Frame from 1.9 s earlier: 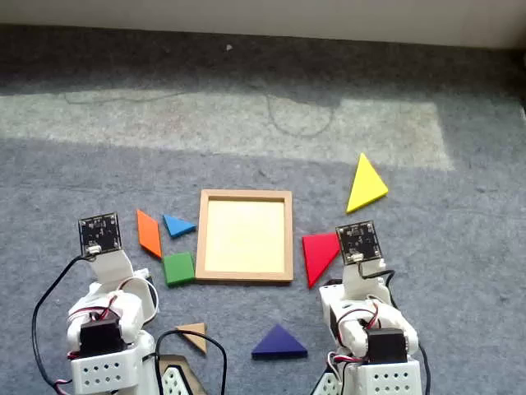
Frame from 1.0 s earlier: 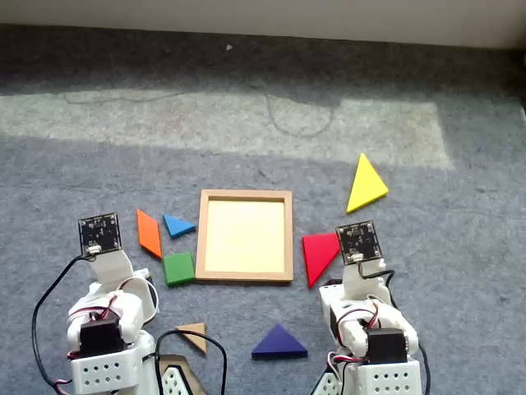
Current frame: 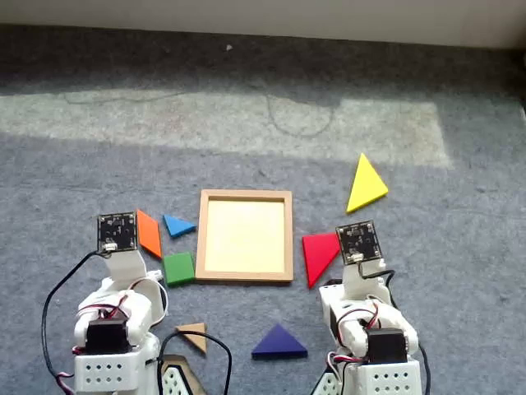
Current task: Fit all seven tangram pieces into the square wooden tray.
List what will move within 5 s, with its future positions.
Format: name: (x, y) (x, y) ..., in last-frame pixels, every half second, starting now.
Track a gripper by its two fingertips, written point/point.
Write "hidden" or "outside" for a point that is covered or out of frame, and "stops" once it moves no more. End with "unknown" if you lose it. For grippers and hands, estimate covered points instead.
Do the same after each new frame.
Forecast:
left gripper: (129, 289)/(137, 288) (122, 286)/(131, 286) (116, 284)/(125, 284) (111, 283)/(125, 283) stops
right gripper: (348, 297)/(357, 296) (363, 271)/(375, 271) (378, 245)/(394, 245) (365, 210)/(389, 211) (352, 186)/(382, 187) (350, 184)/(380, 186) (353, 183)/(376, 185) (355, 180)/(373, 181) (357, 177)/(375, 173) (359, 184)/(377, 176) (359, 186)/(379, 176)

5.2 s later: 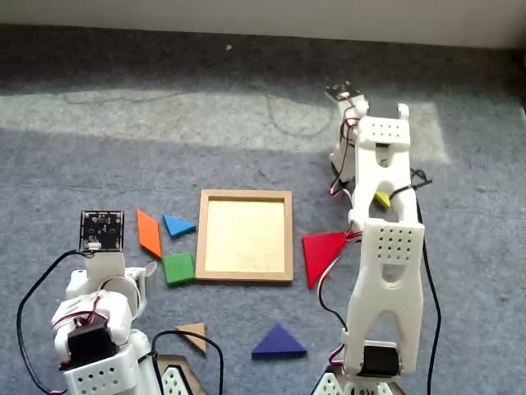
large yellow triangle: (372, 188) (373, 185) (374, 183) (367, 190) (367, 189) (368, 191) (370, 195) (368, 194) (366, 197) stops
right gripper: (358, 186)/(380, 174) (361, 183)/(381, 173) (364, 181)/(383, 171) (362, 173)/(386, 165) (354, 183)/(383, 173) (351, 188)/(380, 183) (356, 189)/(378, 188) (354, 192)/(375, 190) (355, 191)/(374, 190) (354, 190)/(372, 189) (351, 188)/(369, 186)

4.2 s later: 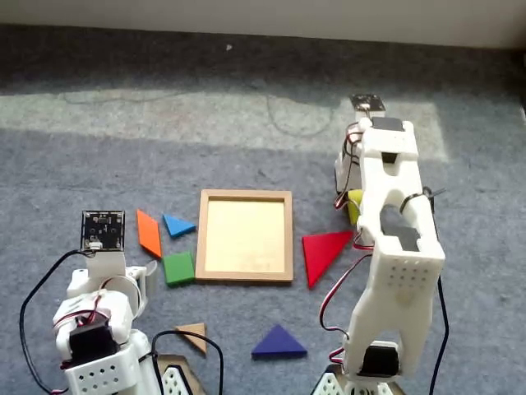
large yellow triangle: (366, 198) (364, 197) (362, 196) (360, 195) (359, 195) (358, 195) (357, 195) (357, 197) (353, 203) stops
right gripper: (356, 191)/(374, 190) (353, 189)/(371, 187) (350, 187)/(368, 185) (347, 186)/(366, 183) (346, 185)/(364, 182) (344, 185)/(363, 181) (343, 184)/(363, 180) (345, 182)/(365, 178) (348, 173)/(371, 171) (349, 177)/(378, 179) (346, 195)/(376, 199)

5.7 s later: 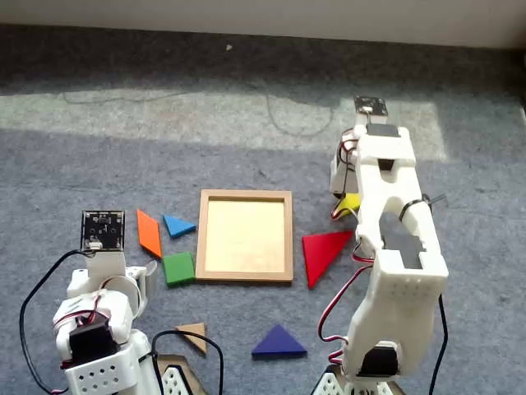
large yellow triangle: (358, 197) (357, 195) (356, 194) (353, 194) (351, 194) (350, 196) (352, 202) (343, 207) (327, 211) (315, 214) (315, 214)
right gripper: (345, 191)/(372, 195) (346, 187)/(370, 191) (346, 184)/(368, 188) (343, 184)/(364, 188) (340, 184)/(361, 188) (341, 185)/(361, 188) (343, 190)/(362, 193) (334, 197)/(353, 197) (316, 204)/(337, 200) (306, 210)/(328, 203) (329, 209)/(346, 205)

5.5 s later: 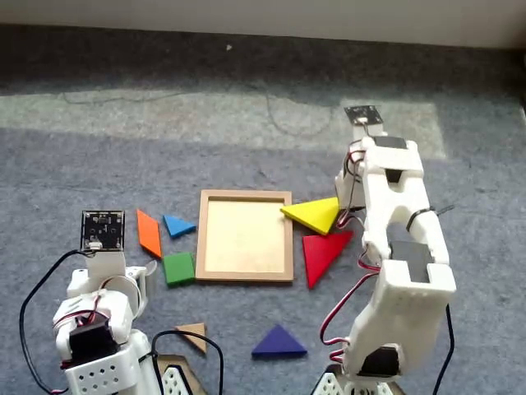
large yellow triangle: (315, 213) (304, 221) (299, 223) (298, 222) (294, 226) (274, 243) (265, 249) (261, 248) (249, 244) (228, 235) (221, 233)
right gripper: (352, 209)/(365, 207) (323, 215)/(332, 212) (296, 216)/(304, 212) (305, 209)/(313, 206) (322, 220)/(331, 217) (291, 232)/(299, 228) (287, 241)/(295, 237) (284, 248)/(292, 244) (270, 250)/(278, 245) (257, 245)/(265, 239) (246, 249)/(253, 244)

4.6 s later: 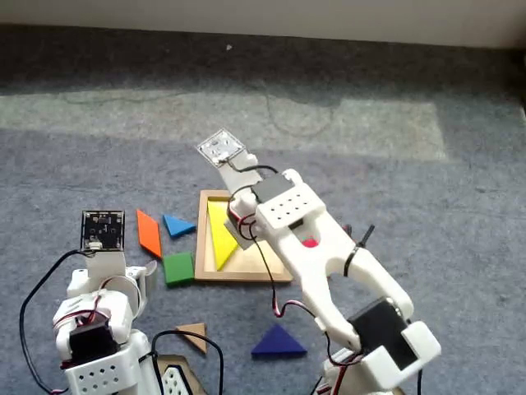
right gripper: (255, 244)/(262, 238) (244, 251)/(251, 245) (232, 258)/(240, 252) (274, 250)/(285, 247) (305, 245)/(323, 248) (305, 247)/(332, 254) (301, 246)/(333, 256) (301, 244)/(332, 255) (306, 239)/(332, 254) stops

